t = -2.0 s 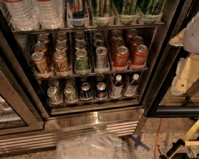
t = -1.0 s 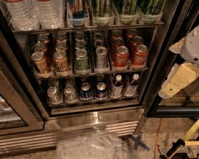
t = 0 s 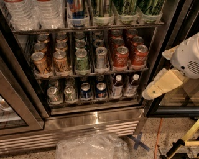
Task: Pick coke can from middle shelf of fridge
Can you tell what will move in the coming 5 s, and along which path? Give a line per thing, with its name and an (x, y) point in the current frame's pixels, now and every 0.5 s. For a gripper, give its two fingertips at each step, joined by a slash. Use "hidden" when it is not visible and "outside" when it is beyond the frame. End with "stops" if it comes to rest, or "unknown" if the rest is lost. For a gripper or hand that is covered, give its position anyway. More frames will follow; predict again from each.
robot gripper: (143, 96)/(162, 54) (131, 98)/(153, 59) (116, 101)/(142, 69) (109, 105)/(139, 76) (105, 104)/(138, 79) (102, 101)/(138, 79) (100, 102)/(138, 80) (107, 100)/(147, 82) (114, 96)/(156, 81) (117, 93)/(159, 79) (112, 91)/(156, 77)

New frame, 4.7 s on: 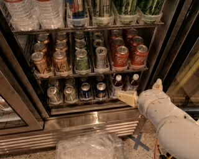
robot gripper: (116, 93)/(159, 79) (111, 89)/(154, 76) (105, 86)/(148, 73) (101, 82)/(140, 70) (102, 79)/(131, 70) (103, 76)/(127, 70) (104, 74)/(127, 67) (105, 71)/(127, 64) (106, 66)/(129, 61) (108, 61)/(130, 57) (111, 59)/(130, 55)

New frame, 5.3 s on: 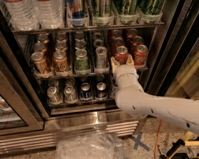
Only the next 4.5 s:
red Coca-Cola can: (121, 57) (120, 57) (120, 57) (120, 57) (121, 55) (123, 53) (124, 54) (126, 58) (128, 61) (130, 63)
robot gripper: (113, 57)/(130, 55) (112, 57)/(129, 55) (111, 57)/(129, 55) (112, 57)/(129, 54) (113, 55)/(131, 52) (114, 53)/(133, 50) (115, 55)/(134, 50) (117, 59)/(137, 54) (119, 63)/(139, 56) (120, 66)/(141, 58)

